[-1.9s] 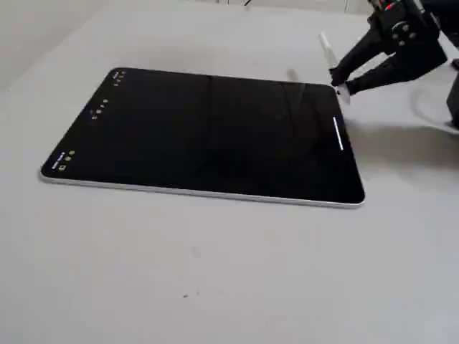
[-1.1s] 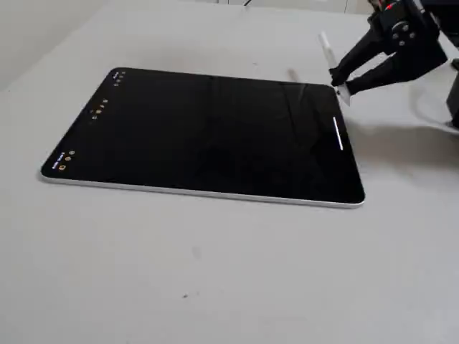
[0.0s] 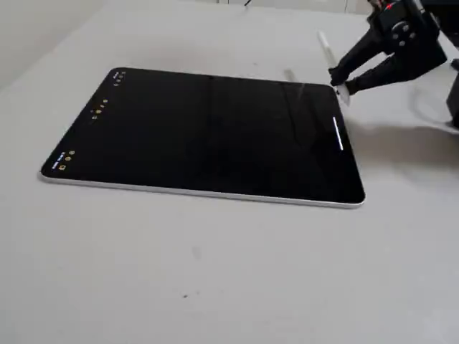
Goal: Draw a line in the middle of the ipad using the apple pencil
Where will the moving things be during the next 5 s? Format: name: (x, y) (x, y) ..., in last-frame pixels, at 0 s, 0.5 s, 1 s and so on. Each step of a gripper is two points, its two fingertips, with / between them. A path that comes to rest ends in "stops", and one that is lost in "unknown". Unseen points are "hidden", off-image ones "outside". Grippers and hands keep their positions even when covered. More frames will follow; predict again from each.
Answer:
white apple pencil: (334, 68) (291, 44) (248, 20) (203, 15) (158, 38) (145, 49) (145, 50) (156, 50) (172, 51) (193, 52) (216, 53)
black robot gripper: (334, 81)/(346, 90) (289, 58)/(300, 61) (244, 34)/(253, 33) (200, 32)/(208, 27) (156, 60)/(164, 55) (146, 73)/(154, 68) (146, 75)/(154, 69) (157, 76)/(165, 71) (173, 79)/(181, 73) (194, 82)/(201, 75) (218, 84)/(225, 78)

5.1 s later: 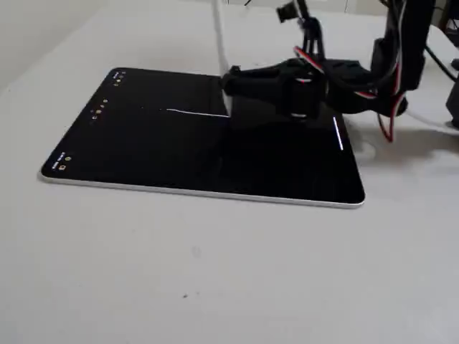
white apple pencil: (221, 53) (224, 53) (227, 54) (227, 49) (217, 27) (217, 0) (267, 0) (323, 0) (327, 29) (331, 57) (331, 57)
black robot gripper: (223, 85)/(229, 78) (225, 85)/(232, 78) (227, 85)/(234, 79) (227, 79)/(233, 73) (215, 48)/(223, 43) (213, 12)/(221, 8) (268, 2)/(278, 5) (325, 5)/(336, 10) (327, 36)/(339, 43) (328, 67)/(341, 76) (328, 67)/(341, 76)

